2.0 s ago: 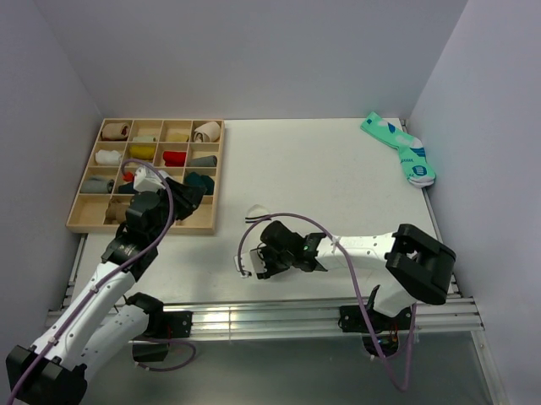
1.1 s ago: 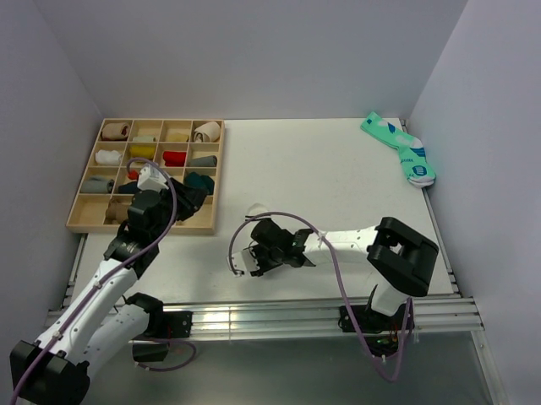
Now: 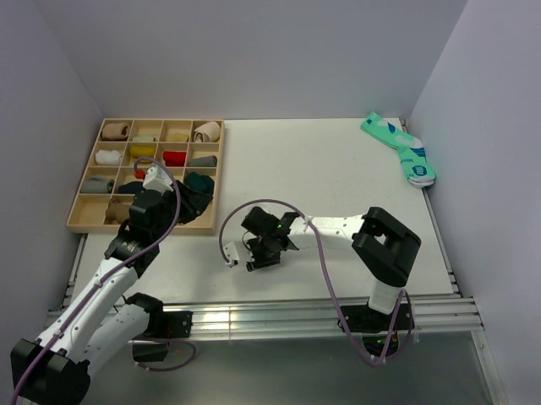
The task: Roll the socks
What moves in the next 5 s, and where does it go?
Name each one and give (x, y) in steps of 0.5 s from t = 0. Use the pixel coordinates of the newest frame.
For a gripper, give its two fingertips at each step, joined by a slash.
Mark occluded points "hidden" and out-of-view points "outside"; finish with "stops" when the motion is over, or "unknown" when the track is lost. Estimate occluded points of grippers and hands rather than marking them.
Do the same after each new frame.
robot's left gripper: (204, 199)/(210, 196) (205, 200)/(211, 197) (203, 218)/(207, 216) (207, 226)/(208, 226) (230, 245)/(231, 245) (243, 250)/(244, 250) (256, 249)/(258, 251) (256, 258)/(261, 260) (261, 255)/(265, 257) (261, 257)/(264, 259) (262, 260)/(264, 261)

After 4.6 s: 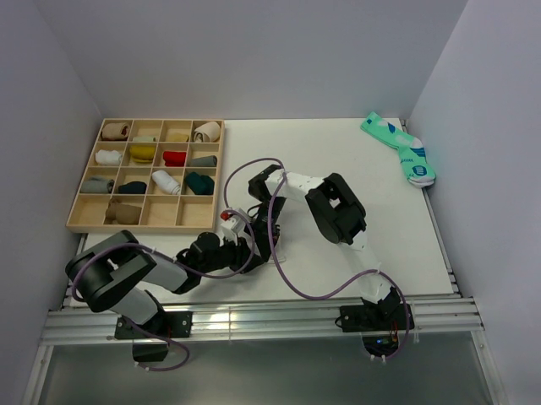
robot's left gripper: (261, 259)/(264, 260) (262, 260)/(264, 261) (265, 259)/(265, 259) (267, 259)/(267, 259) (264, 262)/(264, 262) (263, 263)/(263, 263) (265, 267)/(265, 267) stops
robot's right gripper: (265, 261)/(265, 261) (265, 260)/(265, 260) (267, 260)/(267, 260) (271, 260)/(273, 256) (278, 232)/(282, 226) (286, 229)/(289, 221) (286, 264)/(285, 251) (278, 272)/(276, 260) (274, 265)/(273, 263) (276, 270)/(276, 270) (280, 269)/(278, 263)

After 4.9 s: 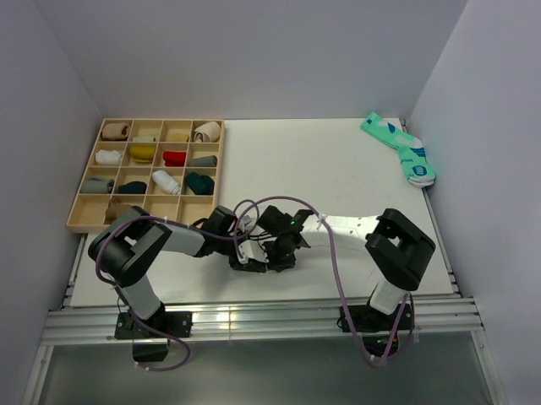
white sock with black stripes: (266, 243) (267, 245) (267, 247) (267, 247) (265, 248) (263, 248) (263, 250) (265, 252) stops
robot's left gripper: (264, 270)/(264, 270) (264, 271)/(264, 271) (265, 270)/(265, 270) (265, 270)/(265, 270) (264, 271)/(264, 271) (262, 271)/(262, 271) (249, 255)/(251, 254) (238, 249)/(239, 248) (242, 260)/(244, 260) (257, 267)/(261, 268) (262, 271)/(268, 274)
robot's right gripper: (279, 270)/(277, 265) (284, 260)/(282, 252) (275, 280)/(273, 273) (271, 277)/(269, 270) (266, 273)/(264, 265) (266, 271)/(265, 270) (266, 270)/(266, 270) (267, 274)/(267, 274) stops

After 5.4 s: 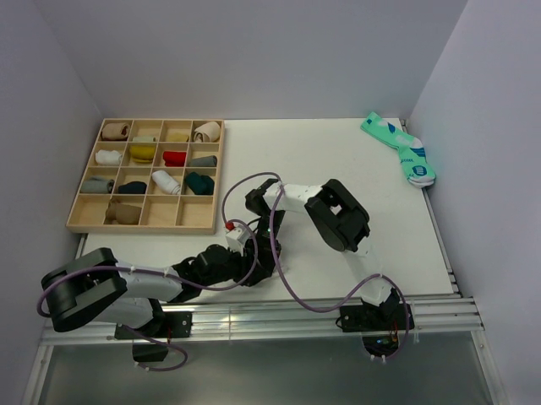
robot's right gripper: (268, 275)/(268, 275) (267, 274)/(267, 274) (267, 273)/(267, 273) (269, 266)/(269, 264) (265, 256)/(266, 254) (262, 252)/(264, 250) (267, 227)/(271, 222) (301, 220)/(305, 213) (295, 266)/(293, 252) (281, 278)/(278, 267) (278, 275)/(276, 267)

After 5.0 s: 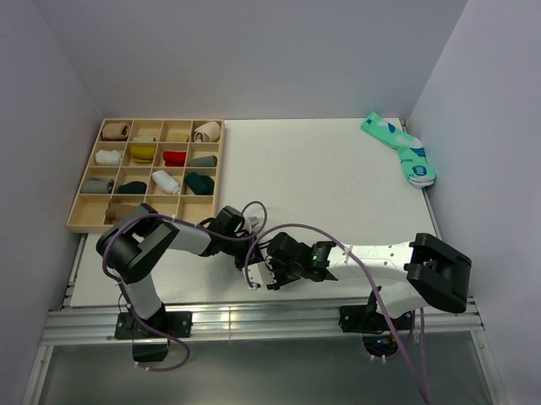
white sock with black stripes: (271, 253) (271, 253) (272, 253) (273, 253) (275, 254) (276, 254) (276, 254) (277, 254) (279, 254) (280, 255) (282, 260)
robot's left gripper: (270, 273)/(270, 273) (265, 274)/(266, 273) (253, 261)/(256, 259) (253, 255)/(255, 254) (263, 257)/(267, 258) (269, 267)/(274, 269) (271, 268)/(276, 270) (274, 269)/(274, 269) (277, 266)/(277, 266) (279, 269)/(279, 269) (277, 277)/(277, 277)
robot's right gripper: (278, 275)/(276, 267) (276, 274)/(275, 272) (278, 274)/(278, 273) (277, 270)/(277, 270) (280, 272)/(280, 272) (280, 272)/(280, 272) (280, 271)/(280, 271) (279, 271)/(280, 270) (281, 260)/(286, 247) (295, 230)/(298, 224) (310, 233)/(312, 227)

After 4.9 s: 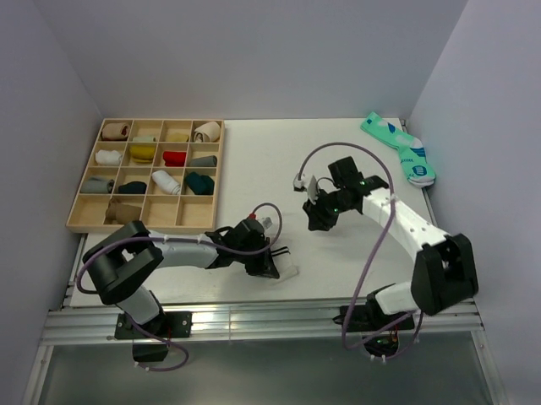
robot's left gripper: (278, 276)/(278, 276) (283, 279)/(283, 279) (282, 278)/(282, 278) (282, 277)/(282, 277) (282, 276)/(283, 276) (275, 271)/(277, 270) (264, 263)/(267, 261) (262, 261)/(265, 261) (259, 259)/(264, 260) (265, 260)/(269, 262) (269, 264)/(272, 265)
robot's right gripper: (309, 229)/(311, 223) (301, 263)/(299, 253) (297, 282)/(293, 273) (291, 281)/(289, 274) (288, 276)/(288, 275) (285, 276)/(285, 276) (284, 271)/(284, 271) (280, 268)/(280, 268) stops

